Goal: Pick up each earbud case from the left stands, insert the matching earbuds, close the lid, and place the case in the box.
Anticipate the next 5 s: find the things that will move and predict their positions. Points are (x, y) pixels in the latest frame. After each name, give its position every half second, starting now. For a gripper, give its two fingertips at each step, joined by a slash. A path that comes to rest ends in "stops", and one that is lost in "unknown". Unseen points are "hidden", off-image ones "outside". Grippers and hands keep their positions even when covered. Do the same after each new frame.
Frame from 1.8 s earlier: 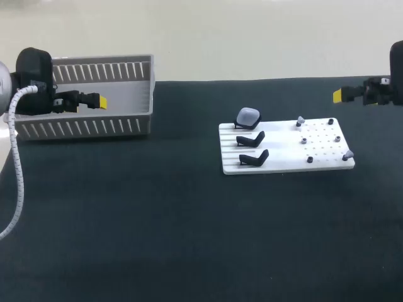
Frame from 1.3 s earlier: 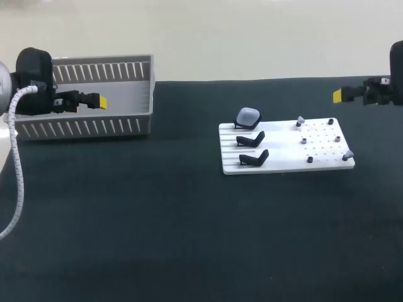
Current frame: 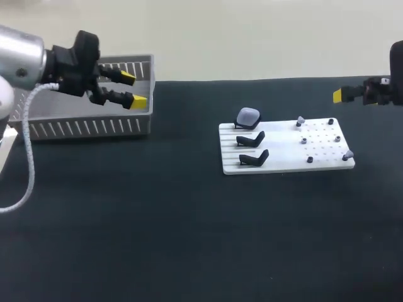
robot's left gripper: (133, 82)/(143, 103) (168, 86)/(170, 108) (172, 87)/(171, 106) (191, 94)/(189, 116) (208, 102)/(207, 124) (219, 111)/(218, 133) (228, 111)/(229, 128) (233, 115)/(233, 126) (237, 114)/(237, 124) (240, 115)/(240, 125) (241, 114)/(241, 124)

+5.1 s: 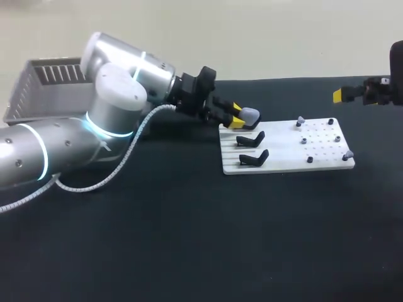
lavender earbud case: (248, 117) (248, 116) (249, 115) (249, 115) (250, 111) (250, 107) (251, 104) (255, 109) (256, 112) stops
robot's left gripper: (242, 115)/(242, 125) (245, 116)/(245, 125) (247, 115)/(247, 124) (248, 112)/(247, 123) (248, 114)/(248, 122) (249, 109)/(248, 117) (252, 102)/(251, 111) (257, 108)/(256, 117) stops
robot's right gripper: (335, 100)/(363, 102) (335, 100)/(363, 102) (335, 100)/(363, 102) (335, 100)/(363, 102) (335, 100)/(363, 102) (335, 100)/(363, 102) (335, 100)/(363, 102) (335, 100)/(363, 102) (335, 100)/(363, 102) (335, 100)/(363, 102) (316, 108)/(344, 106)

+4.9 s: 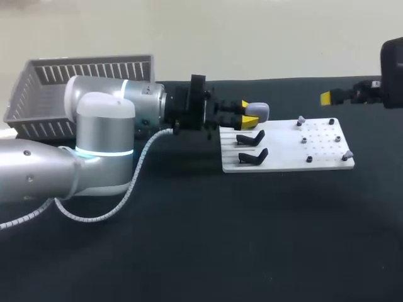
robot's right gripper: (324, 101)/(352, 100) (286, 122)/(316, 119) (261, 126)/(295, 123) (255, 122)/(291, 118) (257, 121)/(294, 118) (260, 118)/(299, 114) (268, 103)/(308, 100) (265, 119)/(305, 116) (261, 119)/(300, 116) (260, 118)/(299, 114) (263, 105)/(302, 101)

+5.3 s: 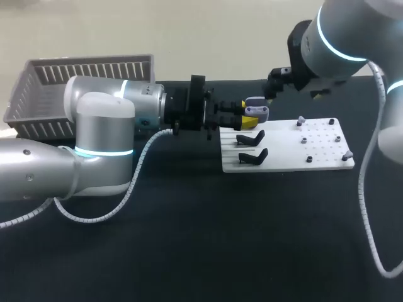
lavender earbud: (349, 155) (349, 155) (349, 155) (349, 155) (349, 155) (349, 155) (349, 155) (349, 155) (346, 151) (341, 145) (337, 140)
robot's right gripper: (270, 99)/(310, 95) (307, 129)/(349, 125) (326, 155)/(365, 145) (331, 160)/(365, 147) (343, 158)/(360, 150) (339, 160)/(355, 153) (341, 161)/(356, 154) (343, 159)/(355, 154) (345, 159)/(355, 155) (347, 156)/(353, 153) (333, 142)/(341, 141)

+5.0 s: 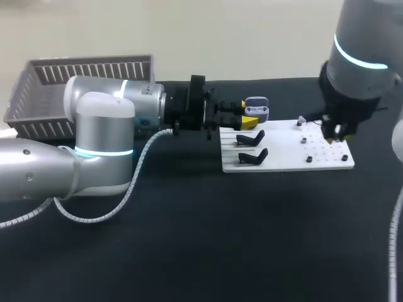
lavender earbud: (337, 140) (318, 132) (298, 125) (281, 117) (273, 113) (265, 109) (261, 104) (259, 104) (260, 105) stops
robot's right gripper: (333, 142)/(341, 141) (299, 124)/(308, 123) (295, 123)/(303, 122) (277, 118)/(285, 119) (270, 113)/(277, 115) (266, 111)/(273, 113) (262, 104)/(269, 106) (259, 104)/(265, 107) (259, 104)/(265, 107) (259, 105)/(265, 108) (260, 107)/(266, 110)

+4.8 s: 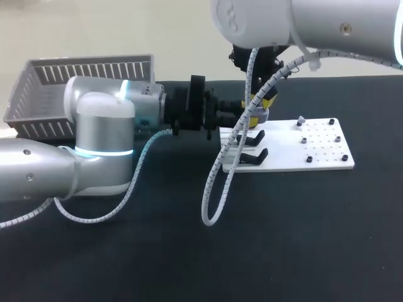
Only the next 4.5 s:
robot's right gripper: (261, 106)/(266, 109) (258, 109)/(268, 113) (250, 97)/(286, 109) (288, 97)/(329, 110) (300, 93)/(341, 107) (297, 105)/(334, 116) (299, 113)/(323, 120) (296, 118)/(313, 123) (297, 120)/(311, 124) (296, 122)/(307, 125)

